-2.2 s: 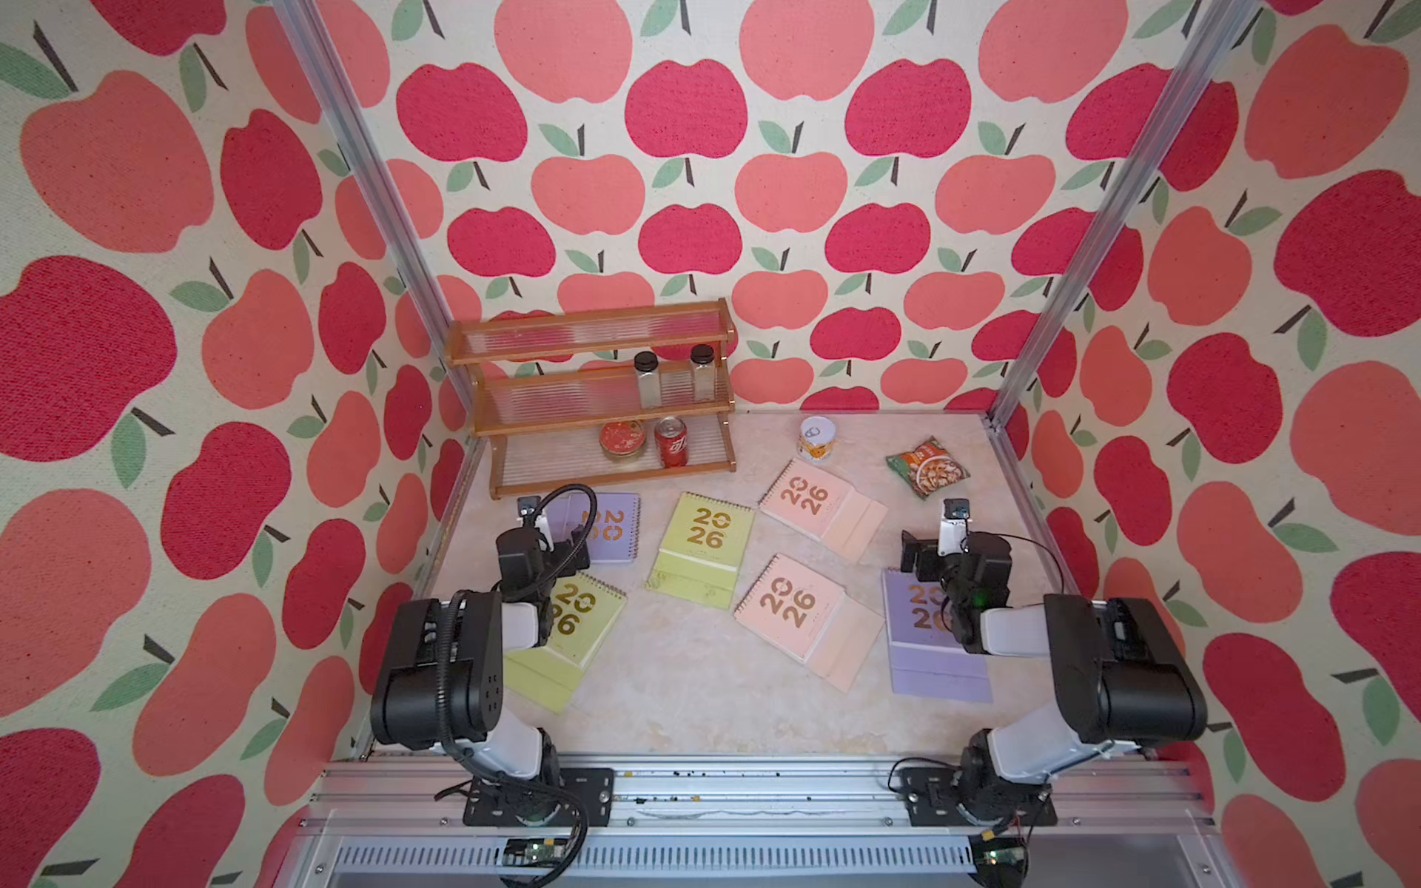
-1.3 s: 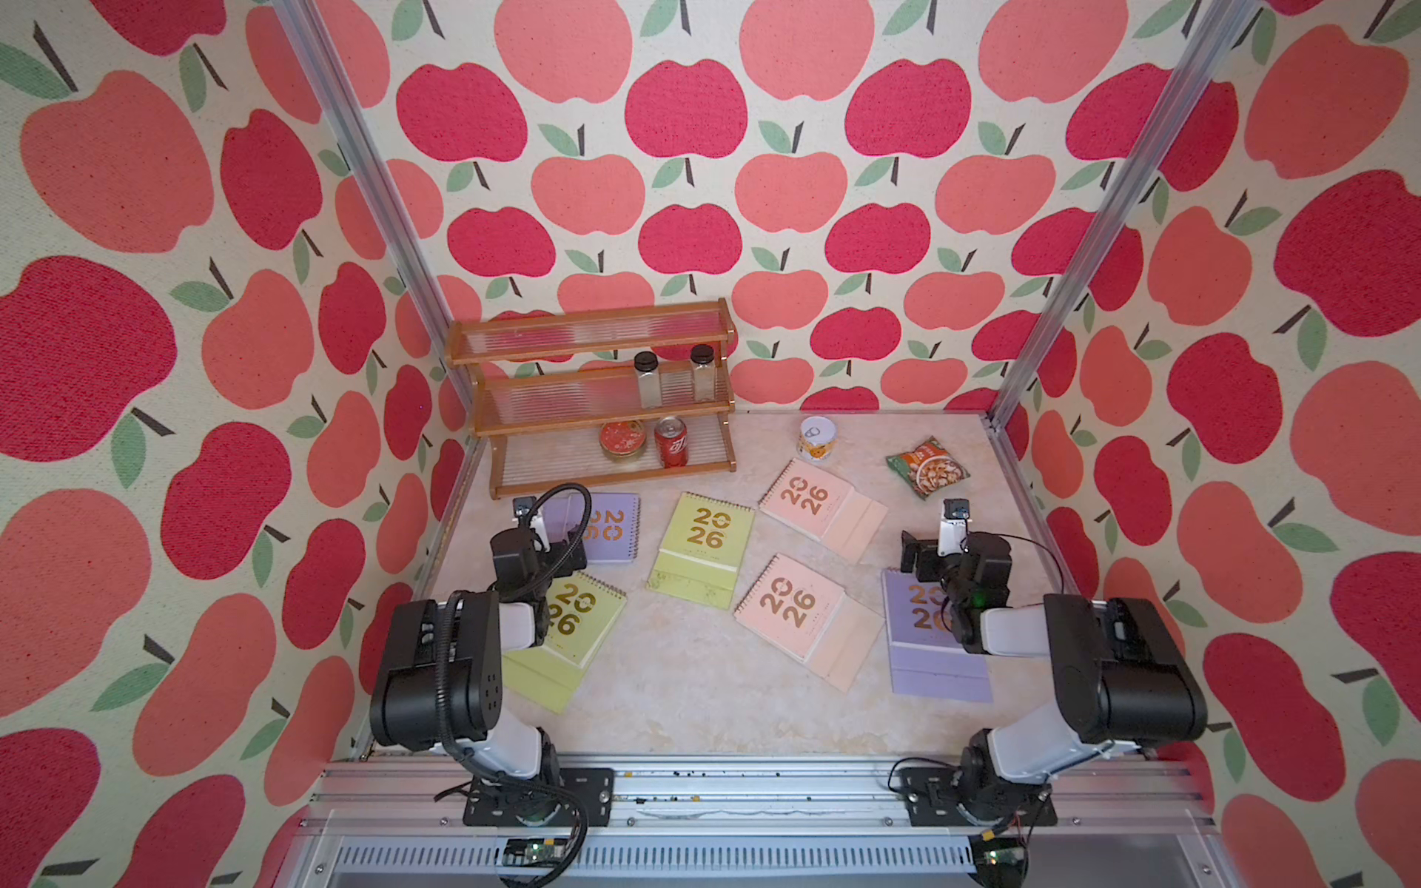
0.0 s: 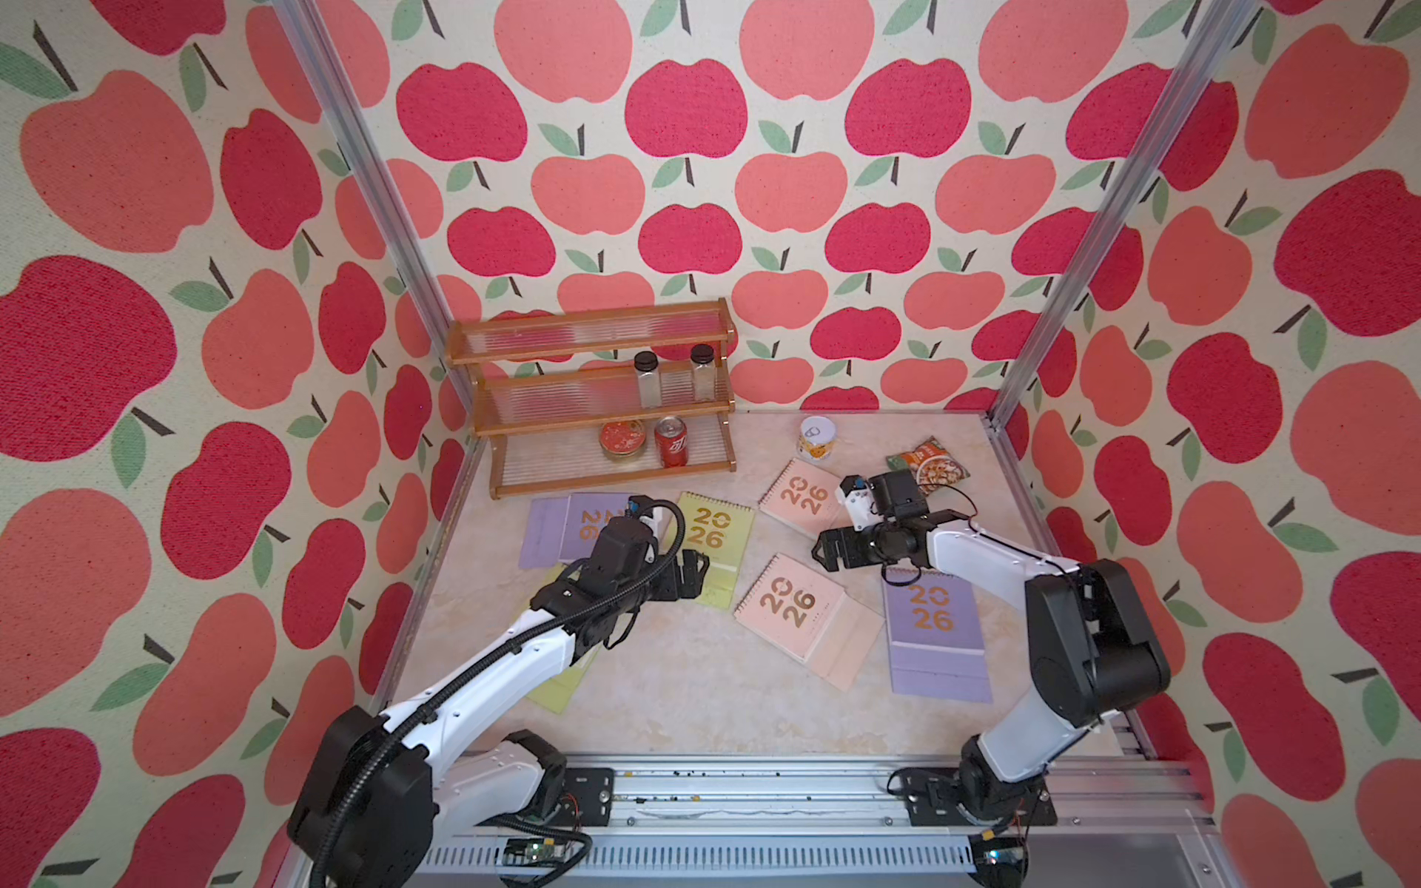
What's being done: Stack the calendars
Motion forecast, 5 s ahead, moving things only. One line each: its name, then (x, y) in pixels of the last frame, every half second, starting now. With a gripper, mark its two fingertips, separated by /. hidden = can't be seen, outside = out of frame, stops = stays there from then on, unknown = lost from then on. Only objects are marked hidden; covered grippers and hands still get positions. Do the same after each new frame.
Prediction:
pink 2026 calendar: (808, 619) (808, 619) (808, 619) (809, 618) (804, 617) (798, 616) (791, 618) (783, 622) (779, 621) (781, 614) (785, 595)
robot's left gripper: (652, 562)/(704, 561) (698, 614)/(746, 616) (730, 631)/(775, 635) (748, 623)/(790, 628) (744, 594)/(785, 593) (745, 594)/(785, 594) (747, 588)/(787, 589) (749, 582)/(788, 583) (750, 581)/(785, 583) (748, 583)/(782, 585) (739, 579)/(775, 581)
robot's right gripper: (814, 554)/(857, 547) (795, 582)/(834, 576) (799, 588)/(840, 584) (797, 593)/(838, 589) (798, 608)/(835, 606) (798, 607)/(833, 607) (804, 607)/(831, 609) (803, 623)/(825, 629) (805, 621)/(823, 629) (805, 601)/(815, 606) (807, 588)/(810, 589)

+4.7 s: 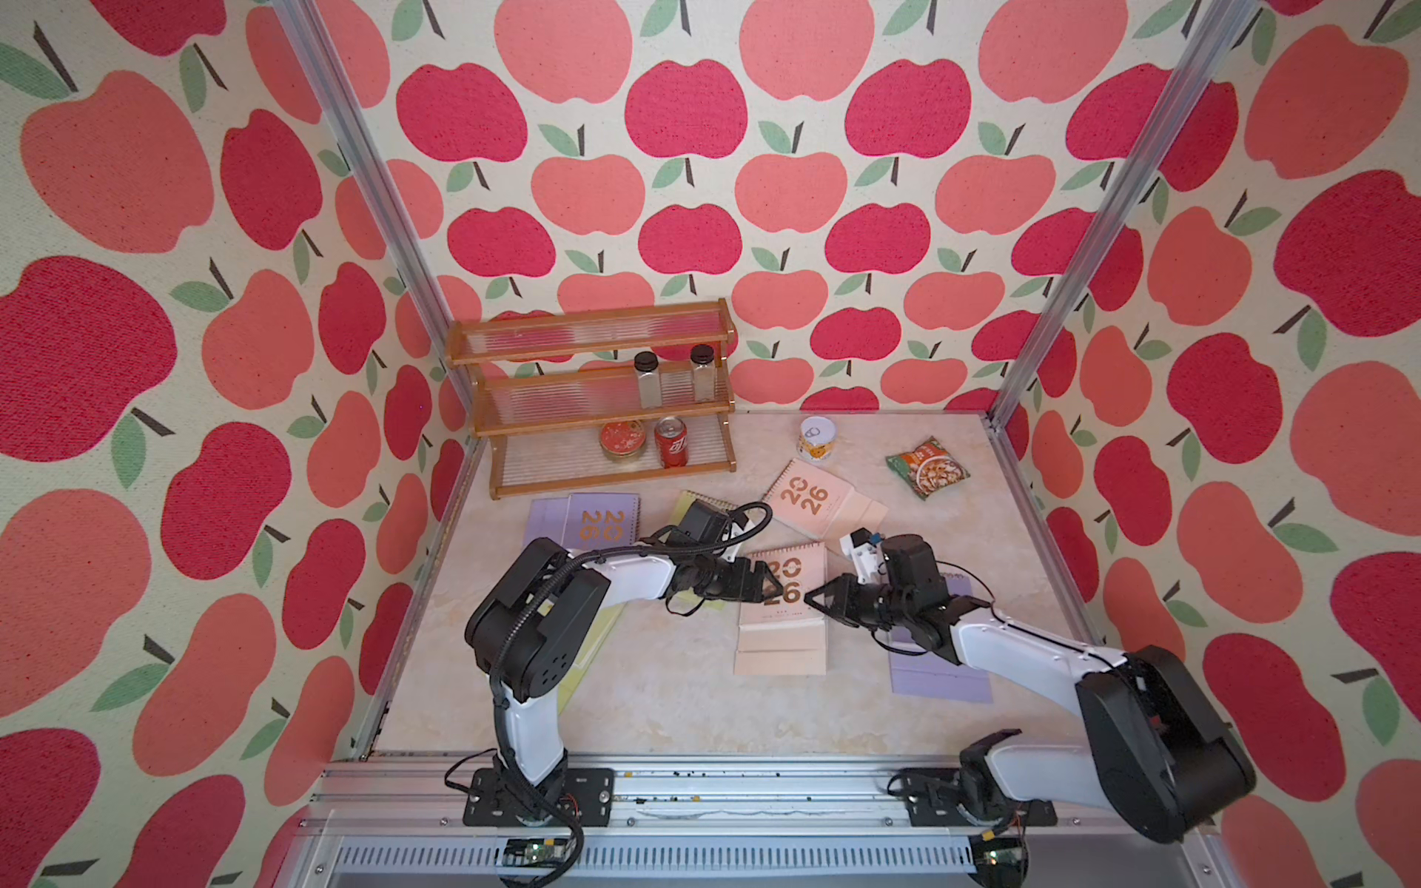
pink 2026 calendar: (782, 610) (787, 582) (793, 553) (771, 548) (756, 548) (747, 548) (740, 565) (763, 600) (779, 614) (786, 622) (793, 630)
robot's left gripper: (746, 590)/(781, 592) (714, 532)/(752, 535) (691, 527)/(716, 529) (709, 526)/(728, 533) (723, 528)/(735, 535) (727, 538)/(729, 539) (715, 550)/(718, 551) (751, 591)/(755, 590) (764, 606)/(768, 604) (781, 612)/(788, 609) (762, 623)/(791, 612)
robot's right gripper: (806, 598)/(810, 600) (828, 568)/(831, 569) (819, 541)/(821, 542) (798, 536)/(798, 537) (783, 531)/(783, 532) (777, 535)/(777, 536) (801, 525)/(815, 531) (830, 530)/(868, 540) (841, 534)/(881, 545) (842, 544)/(882, 556) (843, 546)/(883, 559)

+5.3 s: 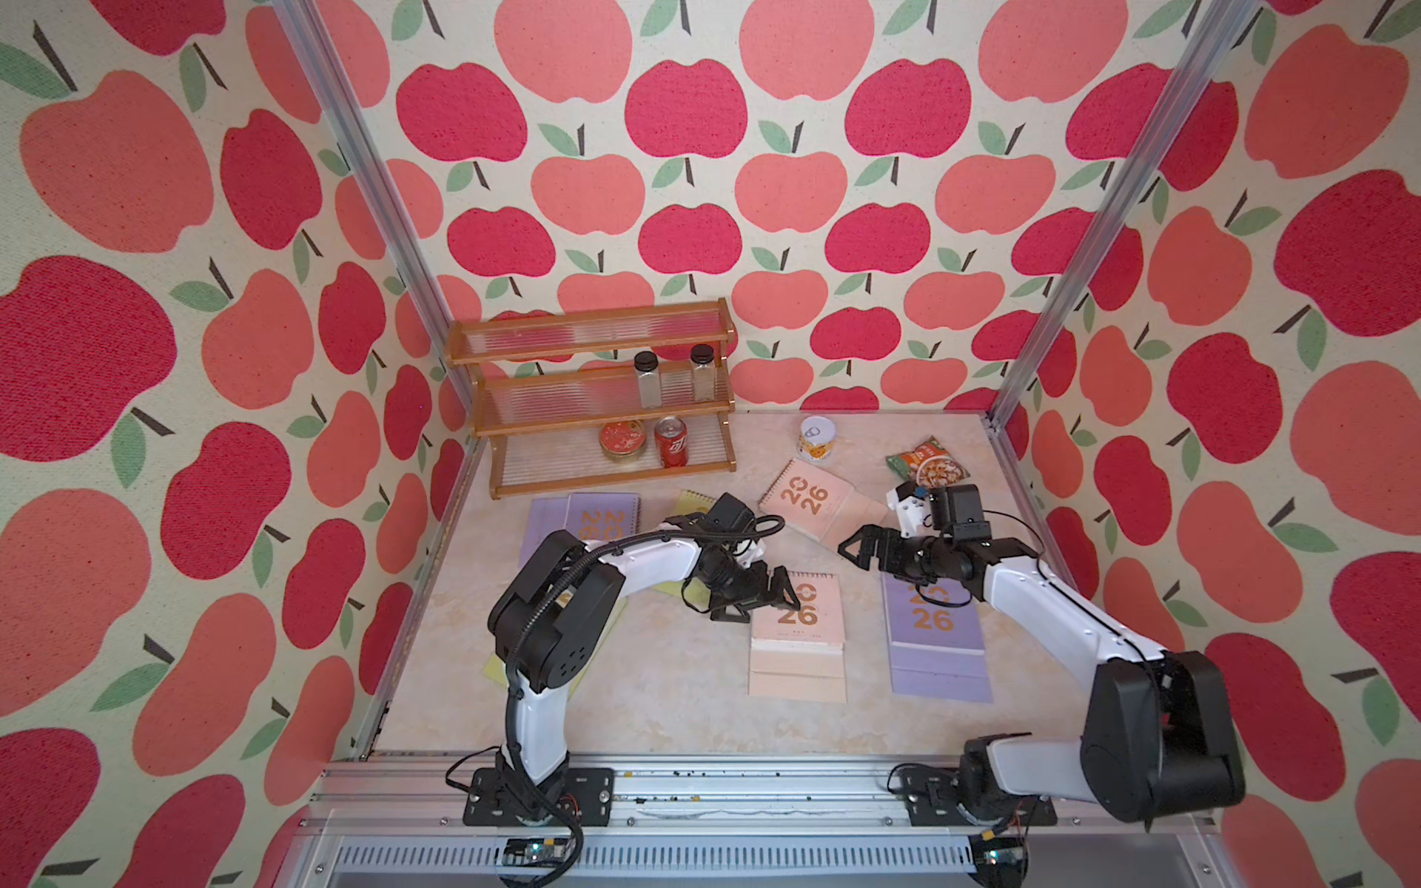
robot's left gripper: (750, 620)/(796, 608) (682, 553)/(730, 547) (634, 527)/(680, 519) (646, 538)/(687, 529) (650, 536)/(691, 527) (662, 538)/(700, 529) (666, 541)/(701, 532) (664, 536)/(696, 524) (672, 535)/(693, 526) (679, 534)/(690, 529) (686, 538)/(689, 537)
robot's right gripper: (840, 549)/(880, 561) (813, 544)/(852, 554) (758, 526)/(795, 534) (740, 522)/(776, 531) (734, 526)/(769, 537) (723, 521)/(754, 532) (715, 518)/(746, 530) (712, 518)/(741, 531) stops

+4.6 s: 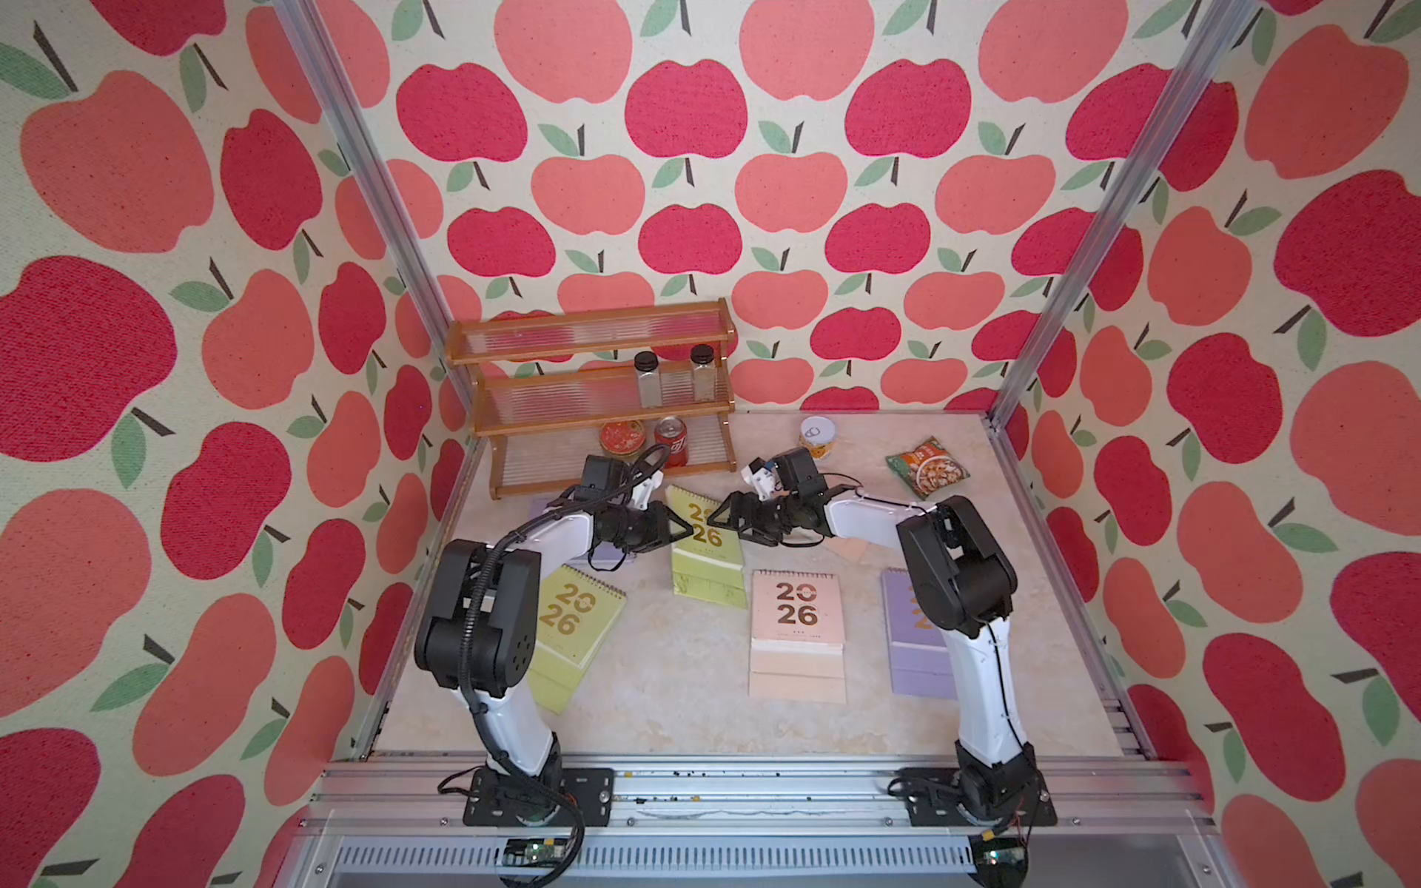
green 2026 calendar: (708, 546) (707, 537) (706, 528) (714, 521) (722, 521) (752, 532) (805, 605) (806, 626) stops
robot's left gripper: (682, 535)/(692, 531) (682, 536)/(685, 535) (678, 515)/(681, 514) (689, 508)/(691, 507) (699, 511)/(701, 510) (682, 505)/(714, 507) (665, 490)/(706, 494) stops
robot's right gripper: (708, 522)/(734, 534) (712, 527)/(738, 539) (759, 489)/(769, 497) (751, 500)/(756, 504) (736, 509)/(736, 510) (759, 517)/(761, 518) (814, 588)/(817, 590) (814, 610)/(817, 612) stops

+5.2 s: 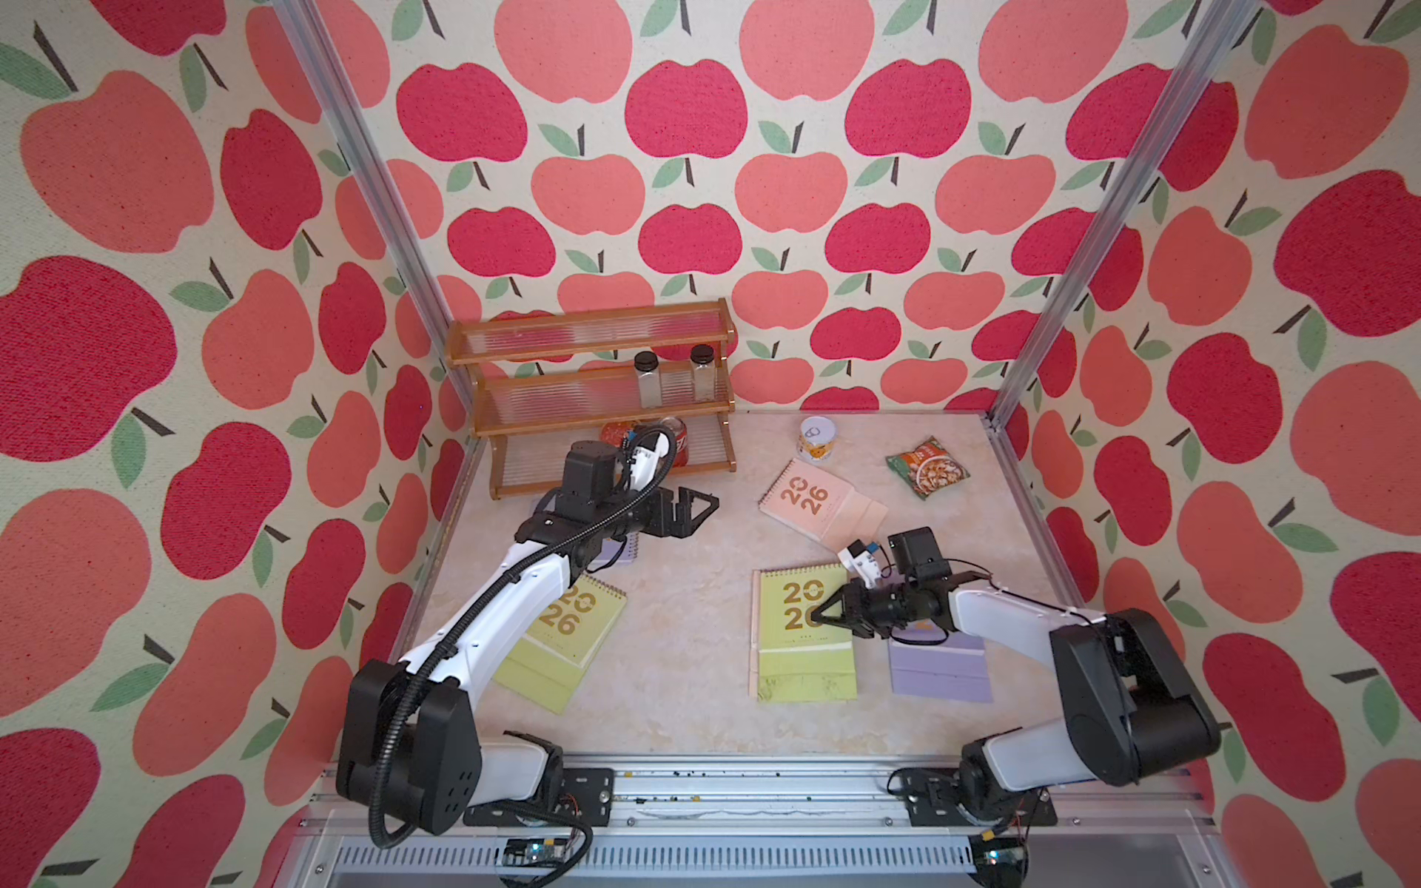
robot's right gripper: (812, 616)/(819, 621) (817, 616)/(837, 627) (827, 619)/(853, 631) (819, 620)/(847, 629) (816, 619)/(846, 627) (819, 637)/(853, 646) stops

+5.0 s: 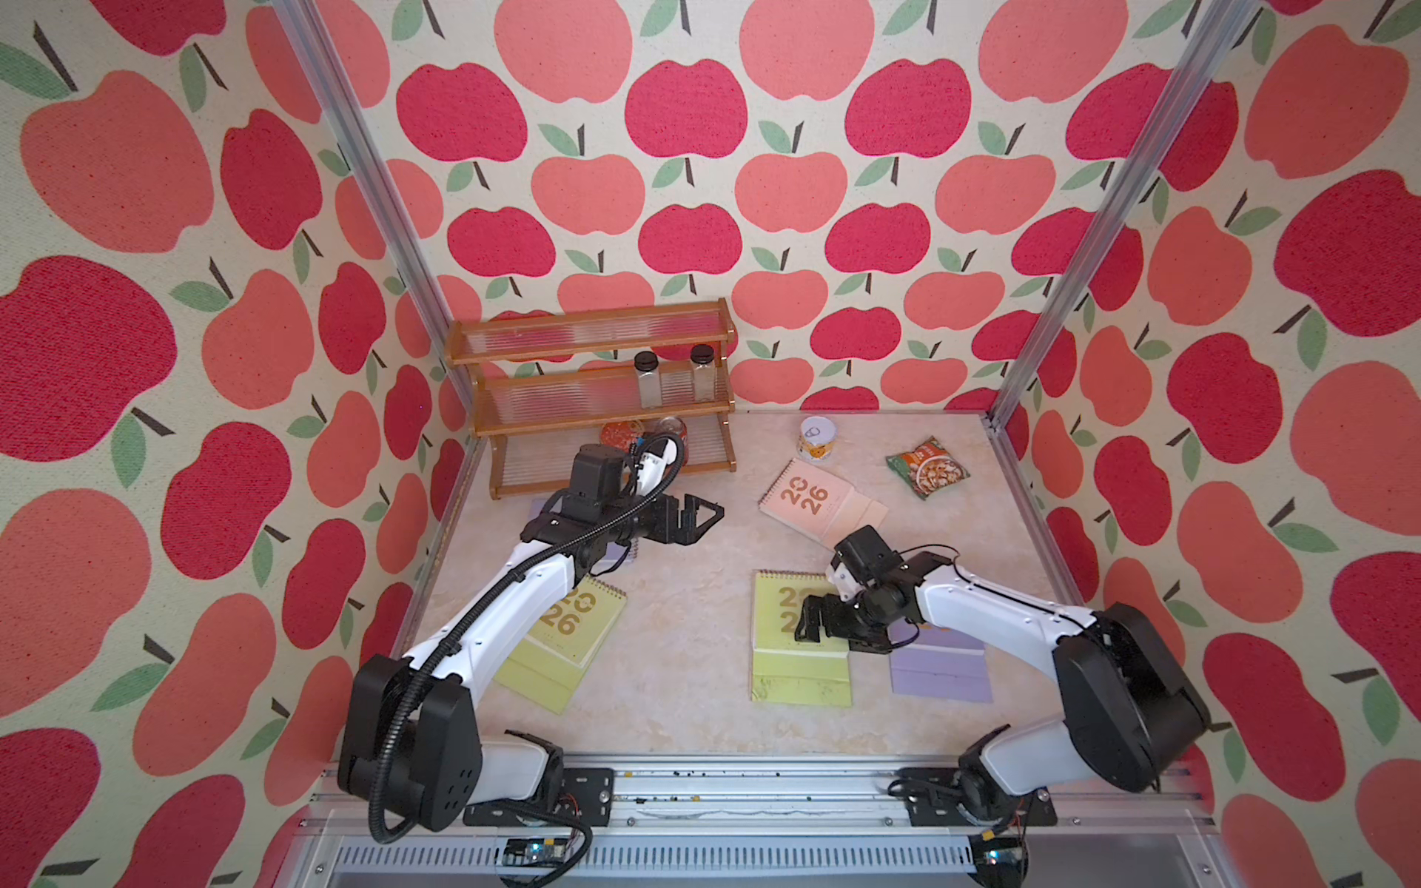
green 2026 calendar: (802, 639) (802, 638) (792, 636) (781, 633) stops
robot's left gripper: (679, 504)/(720, 512) (679, 504)/(720, 513) (679, 504)/(720, 514) (679, 505)/(720, 515) (679, 505)/(719, 514) (679, 505)/(719, 514) (678, 503)/(719, 513) (678, 503)/(719, 513) (678, 503)/(719, 513) (678, 503)/(719, 513) (709, 497)/(753, 505)
robot's right gripper: (797, 637)/(846, 647) (792, 631)/(841, 641) (784, 628)/(832, 636) (770, 620)/(818, 628) (770, 623)/(818, 630) (769, 644)/(819, 650) (769, 646)/(819, 651) (770, 645)/(821, 650) (767, 644)/(818, 648) (790, 612)/(841, 619) (840, 496)/(887, 497)

